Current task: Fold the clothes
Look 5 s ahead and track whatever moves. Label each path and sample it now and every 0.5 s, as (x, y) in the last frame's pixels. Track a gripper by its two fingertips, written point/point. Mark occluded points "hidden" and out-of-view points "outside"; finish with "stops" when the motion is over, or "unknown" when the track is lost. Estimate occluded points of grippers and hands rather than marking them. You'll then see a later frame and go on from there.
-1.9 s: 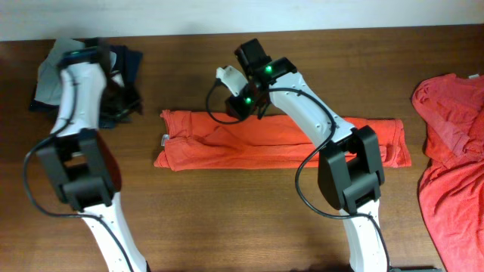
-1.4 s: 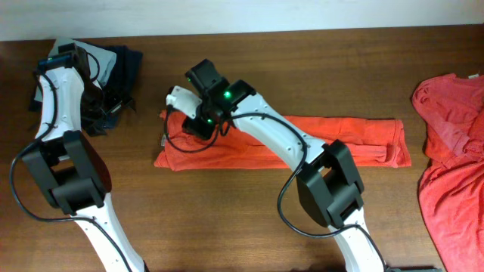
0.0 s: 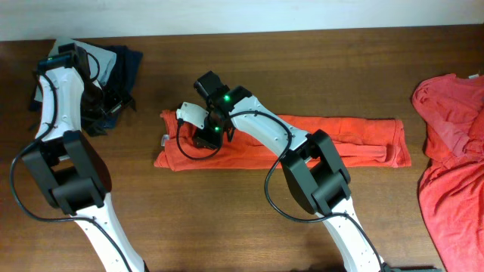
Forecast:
robot's right gripper: (195, 146)/(199, 135) (195, 148)/(198, 139) (197, 144)/(197, 144) (195, 141)/(195, 141) (201, 137)/(201, 137) (206, 139)/(208, 135) (192, 126)/(201, 115) (171, 135)/(179, 125) (178, 135)/(187, 126) (226, 125)/(236, 118) (223, 130)/(233, 123)

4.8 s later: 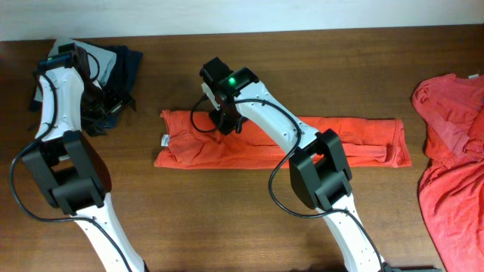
robot's right gripper: (223, 129)/(233, 122) (224, 138)/(234, 131) (223, 139)/(228, 135) (236, 144)/(236, 144) (239, 142)/(241, 141) (207, 118)/(220, 111) (168, 137)/(179, 128) (170, 146)/(181, 136) (171, 147)/(181, 138) (171, 150)/(181, 141) (175, 147)/(179, 144)

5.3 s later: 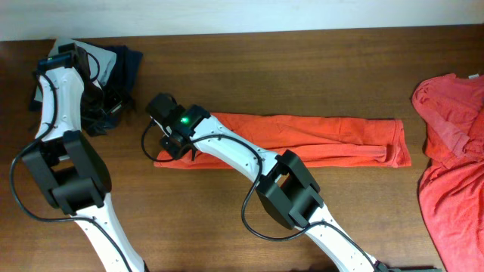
robot's right gripper: (176, 145)/(179, 143) (182, 139)/(183, 138) (183, 135)/(184, 134) (177, 135)/(179, 134) (168, 143)/(184, 130) (185, 130)/(186, 130) (176, 164)/(176, 164) (189, 144)/(189, 144) (205, 143)/(205, 143) (222, 135)/(222, 135) (276, 125)/(276, 125)

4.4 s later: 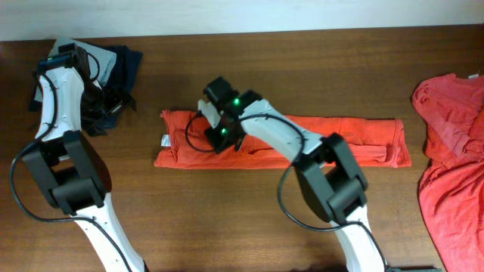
robot's right gripper: (215, 144)/(215, 144) (272, 121)/(272, 121) (263, 133)/(263, 133) (264, 150)/(264, 150) (265, 155)/(265, 155) (267, 162)/(269, 162) (269, 166)/(269, 166) (269, 155)/(269, 155) (295, 145)/(295, 145) (302, 161)/(303, 161) (304, 163)/(304, 163)

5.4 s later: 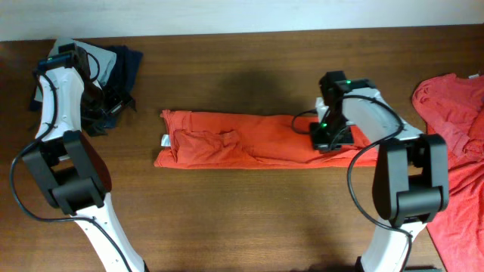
robot's right gripper: (322, 151)/(322, 151) (339, 158)/(339, 158) (347, 164)/(347, 164) (357, 160)/(357, 160) (382, 164)/(382, 164) (394, 155)/(395, 155) (406, 121)/(406, 121) (397, 128)/(397, 128) (382, 150)/(383, 150) (390, 139)/(391, 139) (403, 127)/(429, 145)

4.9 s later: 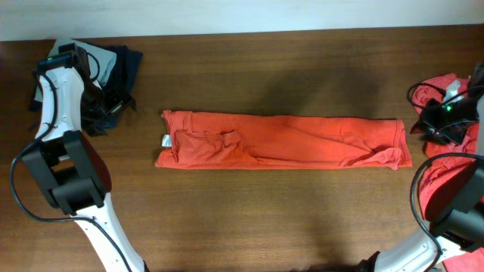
robot's right gripper: (408, 130)/(423, 140) (408, 136)/(424, 148) (394, 154)/(405, 165) (394, 147)/(404, 158) (395, 145)/(405, 156) (393, 146)/(402, 158) (391, 149)/(395, 154) (394, 148)/(395, 148) (401, 146)/(401, 146) (402, 160)/(402, 161) (398, 157)/(403, 161)

